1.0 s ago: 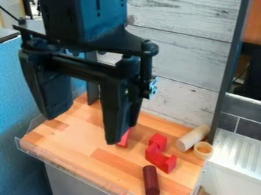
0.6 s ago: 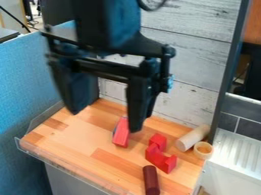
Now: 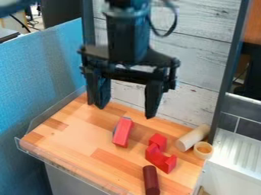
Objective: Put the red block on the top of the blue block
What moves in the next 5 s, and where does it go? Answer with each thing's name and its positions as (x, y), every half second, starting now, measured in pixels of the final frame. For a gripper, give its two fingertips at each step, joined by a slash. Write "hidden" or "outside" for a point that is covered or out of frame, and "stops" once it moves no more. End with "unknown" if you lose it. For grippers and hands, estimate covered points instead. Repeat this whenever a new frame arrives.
red rectangular block: (123, 133) (123, 133) (123, 133) (123, 133) (123, 133) (123, 133) (123, 133) (123, 133) (123, 133) (123, 132) (121, 112)
black robot gripper: (102, 108)/(149, 118) (100, 108)/(135, 121) (98, 120)/(127, 132) (103, 123)/(129, 133) (107, 125)/(132, 135) (106, 126)/(130, 135) (105, 127)/(129, 135) (108, 130)/(133, 138) (110, 131)/(133, 140) (114, 133)/(132, 139) (112, 114)/(129, 117)

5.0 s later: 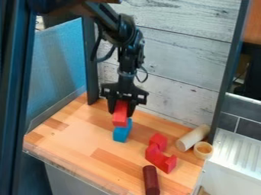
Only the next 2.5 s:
red rectangular block: (121, 112) (119, 115) (119, 117) (121, 119) (124, 119) (128, 119)
black robot gripper: (112, 114)/(129, 117) (110, 115)/(127, 119) (111, 117)/(127, 122) (112, 119)/(129, 124) (113, 118)/(133, 123) (114, 118)/(136, 123)

